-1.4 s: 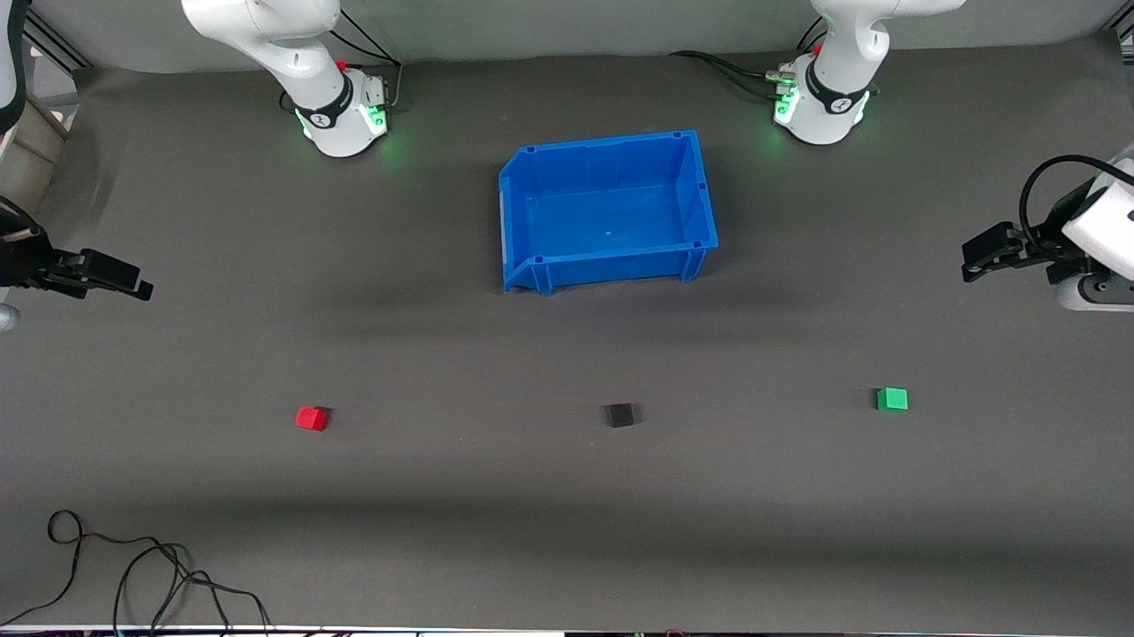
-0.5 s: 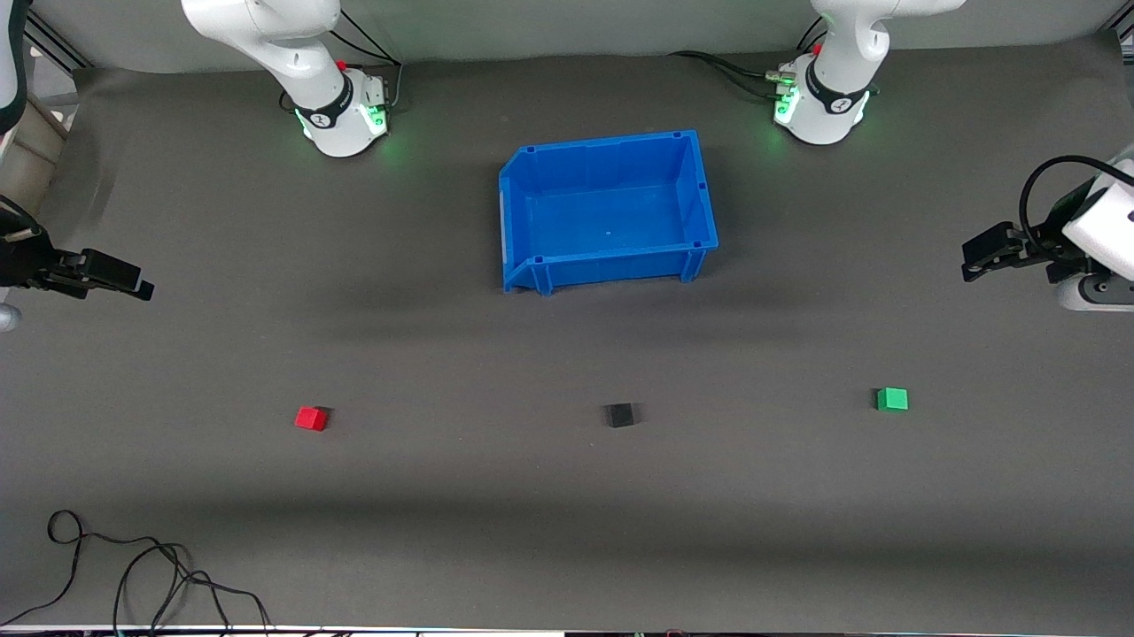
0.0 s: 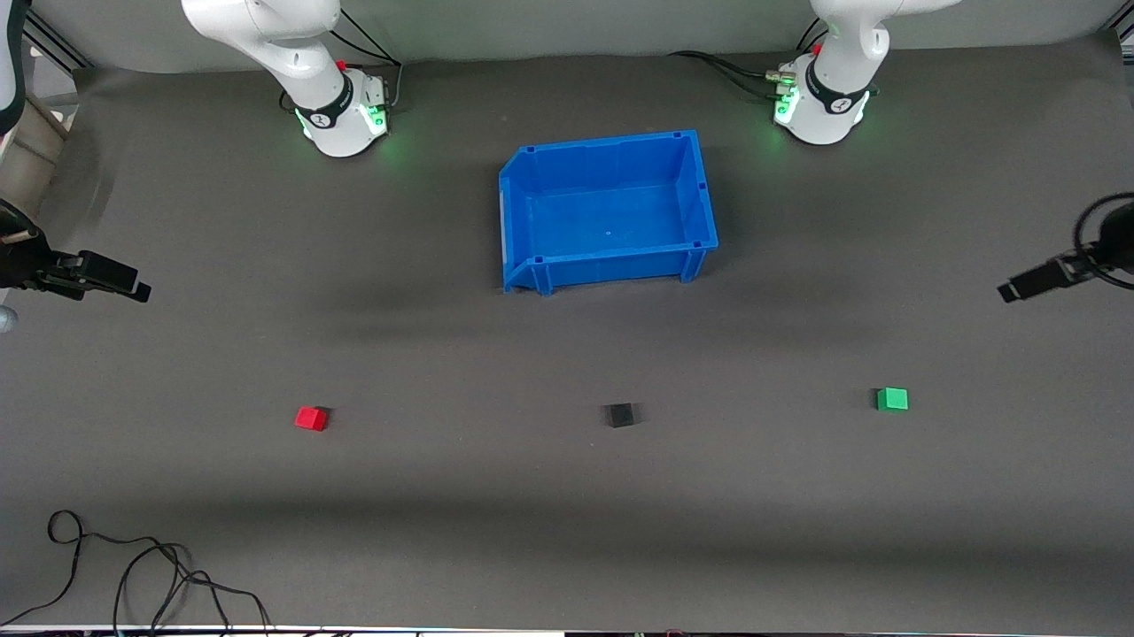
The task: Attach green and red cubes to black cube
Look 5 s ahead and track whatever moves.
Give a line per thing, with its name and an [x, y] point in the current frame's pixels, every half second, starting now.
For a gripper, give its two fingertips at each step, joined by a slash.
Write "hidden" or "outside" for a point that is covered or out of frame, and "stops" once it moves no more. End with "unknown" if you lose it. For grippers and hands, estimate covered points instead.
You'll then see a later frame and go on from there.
green cube: [893, 400] [893, 400] [893, 400] [893, 400] [893, 400] [893, 400] [893, 400] [893, 400] [897, 404] [892, 422] [807, 429]
robot's left gripper: [1005, 294]/[1065, 271] [1042, 325]/[1062, 268] [1062, 371]/[1036, 306] [980, 409]/[968, 350] [958, 429]/[947, 376] [920, 434]/[909, 385] [905, 426]/[897, 380] [898, 418]/[891, 385] [899, 417]/[895, 398] [905, 437]/[899, 414] [784, 447]/[781, 424]
robot's right gripper: [88, 294]/[147, 296] [137, 342]/[192, 344] [192, 389]/[243, 393] [237, 411]/[284, 414] [267, 425]/[312, 429] [274, 427]/[318, 433] [283, 426]/[325, 433] [288, 426]/[325, 431] [292, 426]/[322, 431] [300, 426]/[331, 432] [304, 427]/[327, 432]

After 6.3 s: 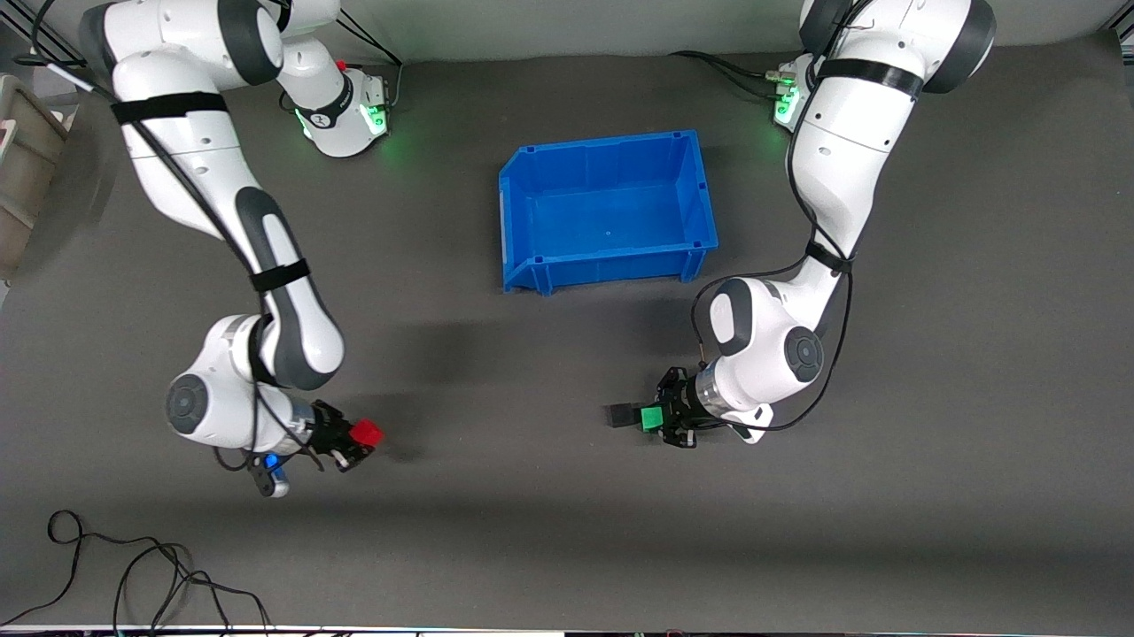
red cube: [365, 434] [419, 433] [472, 428] [499, 420] [534, 414] [546, 412] [559, 409] [569, 415] [576, 417] [581, 417] [585, 419]
robot's left gripper: [651, 431]/[649, 411] [649, 432]/[645, 412] [643, 429]/[639, 409] [637, 429]/[634, 409] [632, 433]/[628, 395] [654, 448]/[654, 400] [737, 450]/[743, 399] [776, 450]/[784, 398] [784, 451]/[790, 399] stops
robot's right gripper: [358, 434]/[367, 450] [419, 432]/[421, 453] [469, 419]/[467, 440] [494, 410]/[491, 431] [529, 406]/[525, 426] [542, 390]/[537, 410] [552, 399]/[546, 419] [565, 407]/[560, 427] [567, 413]/[564, 432] [576, 409]/[575, 428] [580, 412]/[579, 431]

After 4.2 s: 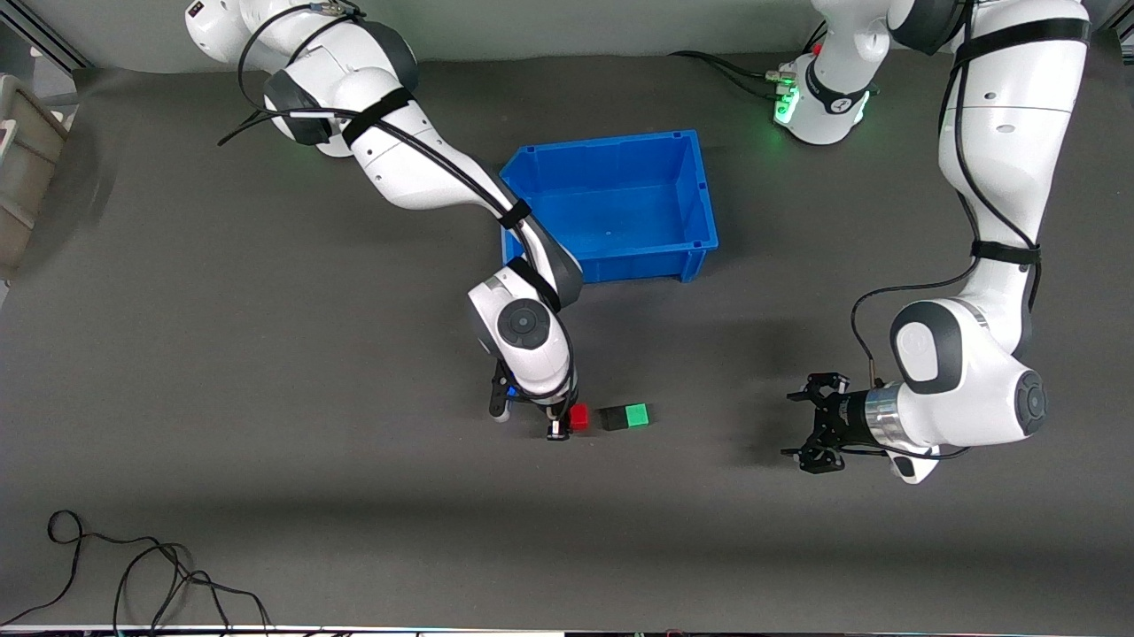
robot's left gripper: [784, 452]/[789, 401] [787, 453]/[791, 402] [794, 455]/[797, 404] [793, 455]/[797, 404] [793, 456]/[796, 404] [792, 456]/[795, 405] [826, 443]/[840, 394] [935, 347]/[978, 310] [976, 268]/[1035, 246] [953, 258]/[1028, 253] [965, 249]/[1043, 252]
robot's right gripper: [568, 412]/[566, 431] [579, 408]/[577, 427] [579, 417]/[578, 436] [582, 417]/[581, 436] [584, 416]/[583, 435] [585, 403]/[584, 447] [522, 407]/[532, 457] [372, 351]/[400, 406] [168, 289]/[218, 324] [79, 301]/[138, 318] [91, 305]/[147, 321]

